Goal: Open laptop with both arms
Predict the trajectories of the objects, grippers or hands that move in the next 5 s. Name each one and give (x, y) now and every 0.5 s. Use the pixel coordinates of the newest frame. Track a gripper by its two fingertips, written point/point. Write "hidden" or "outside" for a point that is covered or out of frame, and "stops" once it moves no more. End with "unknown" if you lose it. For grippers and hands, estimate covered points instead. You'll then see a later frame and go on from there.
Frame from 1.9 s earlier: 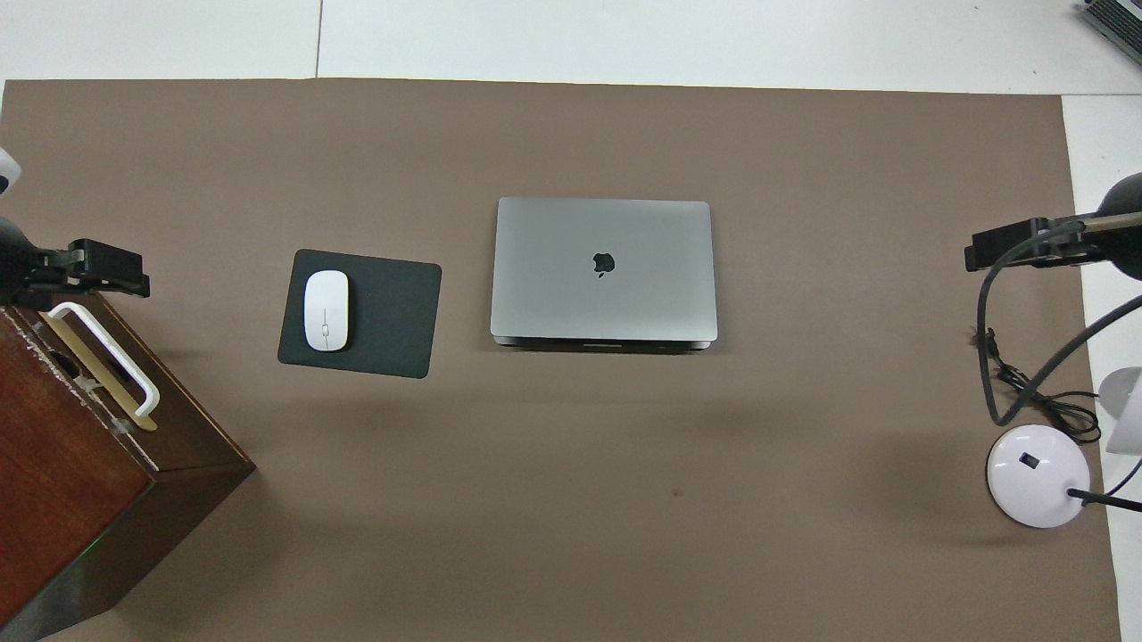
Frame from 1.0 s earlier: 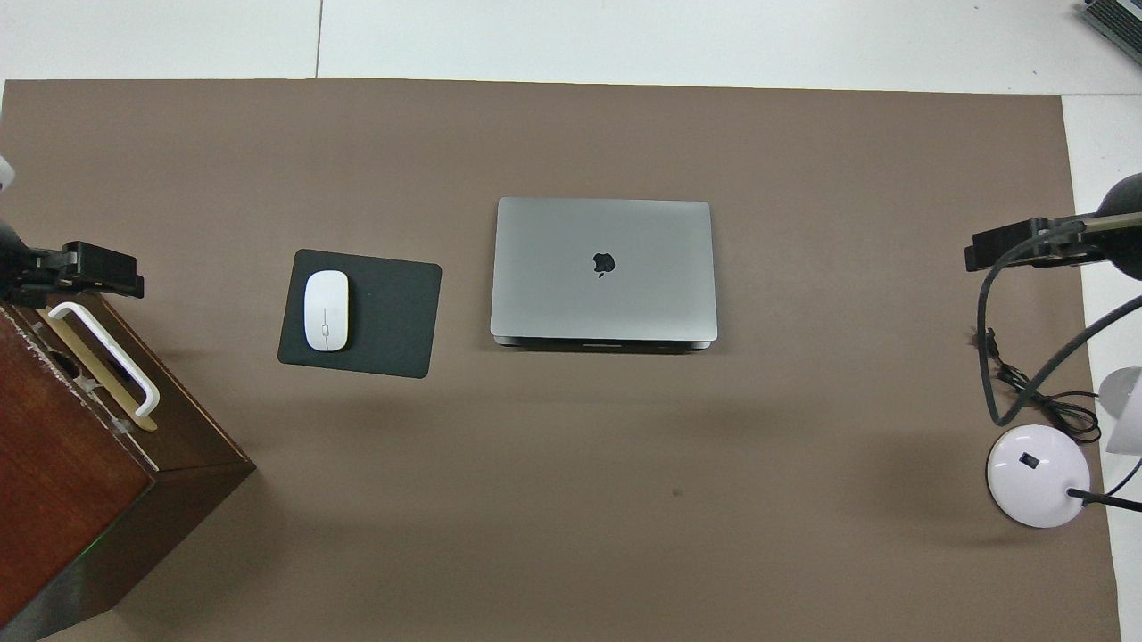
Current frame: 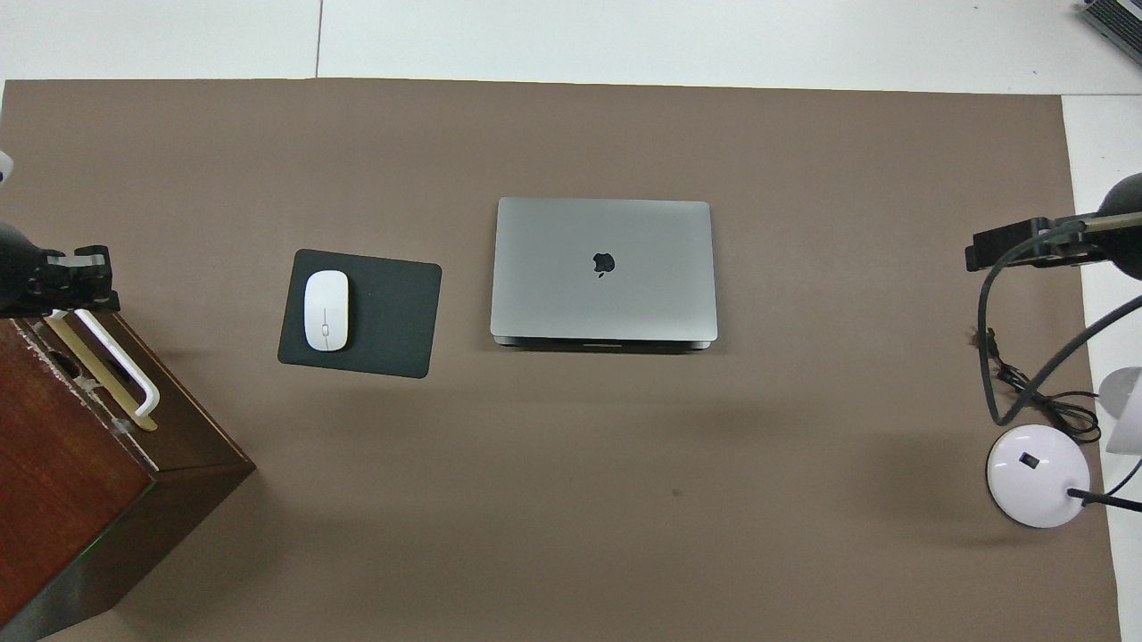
robot's left gripper: (108, 301)/(107, 301) (191, 296)/(190, 297) (256, 273)/(256, 274) (311, 282)/(311, 283) (400, 255)/(400, 256) (417, 265)/(417, 266) (430, 286)/(431, 286) (459, 308)/(459, 308) (472, 326)/(472, 327) (490, 335)/(490, 335) (503, 336)/(503, 337)
robot's right gripper: (1071, 254)/(974, 258) (1025, 258)/(999, 259) (1029, 257)/(996, 258) (1049, 253)/(962, 260) (998, 235)/(902, 274) (943, 209)/(863, 276) (871, 203)/(806, 279) (793, 207)/(750, 289) (718, 221)/(691, 298) (680, 241)/(655, 313) (649, 262)/(626, 331)

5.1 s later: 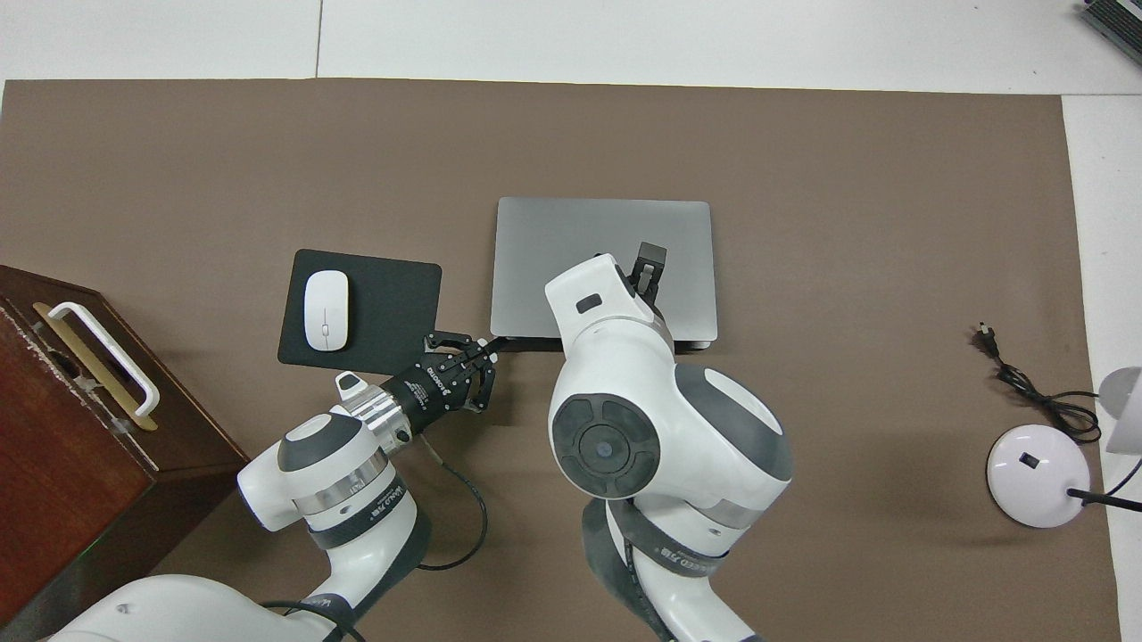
robot's left gripper: (503, 335)/(503, 335) (502, 328)/(502, 328) (501, 322)/(502, 322) (500, 318)/(501, 318) stops
robot's right gripper: (645, 263)/(622, 331) (643, 269)/(619, 335) (628, 280)/(607, 345) (611, 295)/(593, 355) (603, 301)/(587, 360) (608, 292)/(592, 350) (617, 282)/(601, 340) (619, 270)/(602, 329) (616, 259)/(597, 318) (619, 246)/(599, 306) (621, 235)/(600, 296)

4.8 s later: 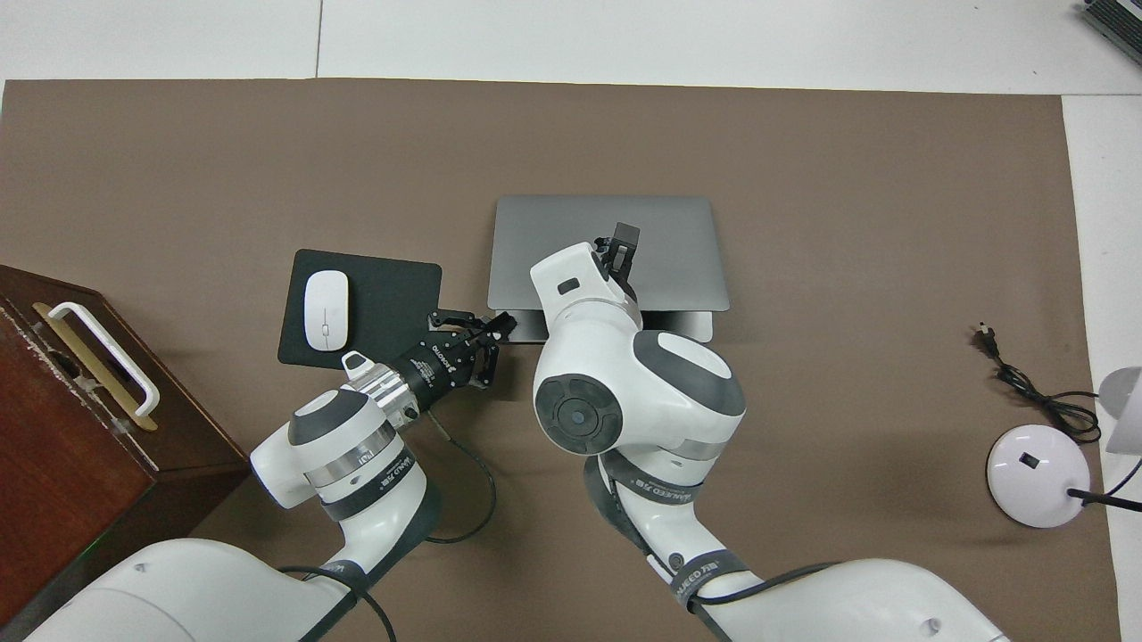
silver laptop: (607, 269) (607, 269) (607, 269) (607, 269) (607, 269) (607, 269) (607, 269) (607, 268) (607, 268) (607, 255) (608, 245)
robot's right gripper: (621, 238)/(600, 298) (624, 229)/(603, 290) (629, 220)/(607, 282) (631, 213)/(609, 275) (630, 193)/(609, 257) (632, 178)/(611, 243) (638, 160)/(614, 226) (639, 146)/(615, 213) (635, 131)/(611, 200) (642, 106)/(615, 176) (640, 84)/(612, 155)

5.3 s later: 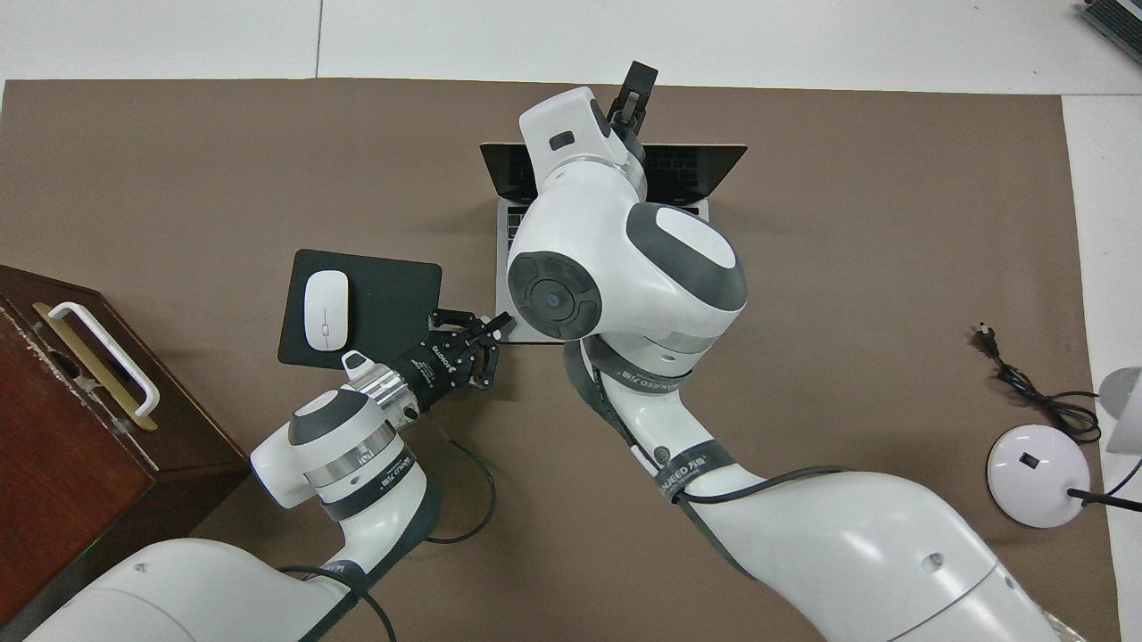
robot's left gripper: (505, 312)/(506, 312) (505, 312)/(506, 312) (505, 312)/(506, 312) (505, 312)/(506, 312) (505, 311)/(505, 311) (485, 288)/(486, 288) (471, 262)/(471, 263) (427, 228)/(427, 228) (386, 197)/(386, 197) (340, 157)/(340, 157) (259, 132)/(259, 133)
robot's right gripper: (638, 80)/(610, 150) (638, 75)/(610, 146) (638, 65)/(609, 135) (693, 81)/(651, 147) (722, 106)/(670, 172) (768, 129)/(703, 192) (849, 143)/(768, 200) (938, 155)/(841, 200) (1015, 171)/(911, 201) (1098, 187)/(988, 210) outside/(1030, 234)

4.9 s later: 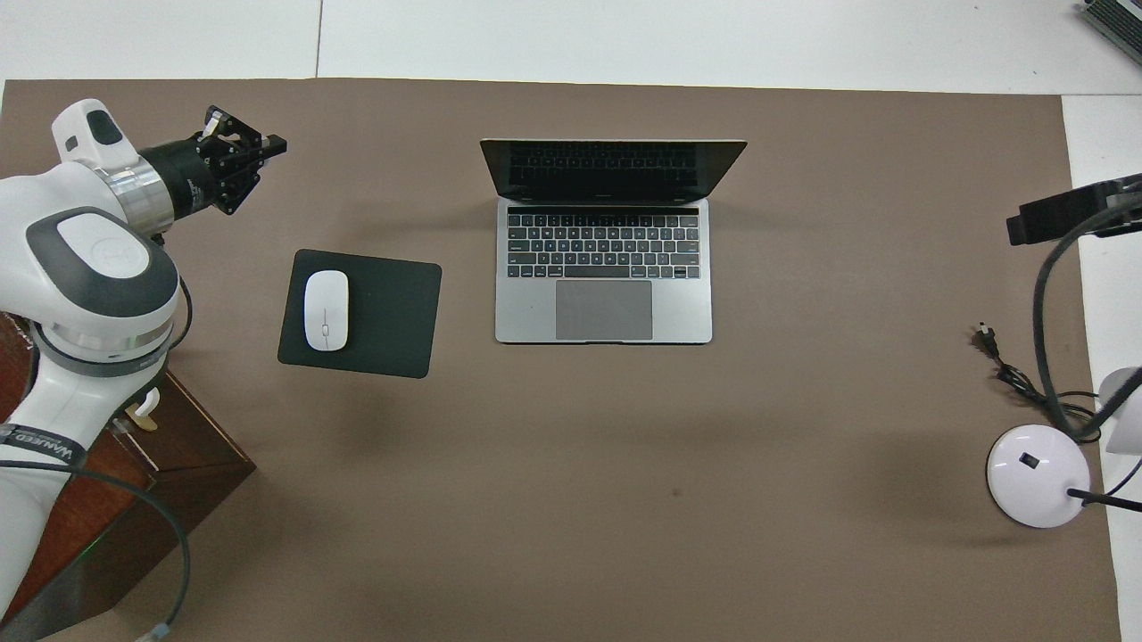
robot's left gripper: (276, 137)/(276, 138) (234, 141)/(234, 142) (192, 168)/(191, 168) (151, 204)/(150, 205) (86, 269)/(85, 270) (68, 335)/(67, 336) (95, 340)/(94, 340) (116, 318)/(58, 329) (133, 302)/(43, 317) (126, 276)/(32, 289) (126, 272)/(31, 284)
robot's right gripper: (1131, 212)/(1019, 229) outside/(1048, 249) outside/(1054, 277) (1130, 272)/(1025, 283) (1104, 277)/(1004, 287) (1114, 285)/(1013, 294) (1111, 300)/(1012, 309) stops

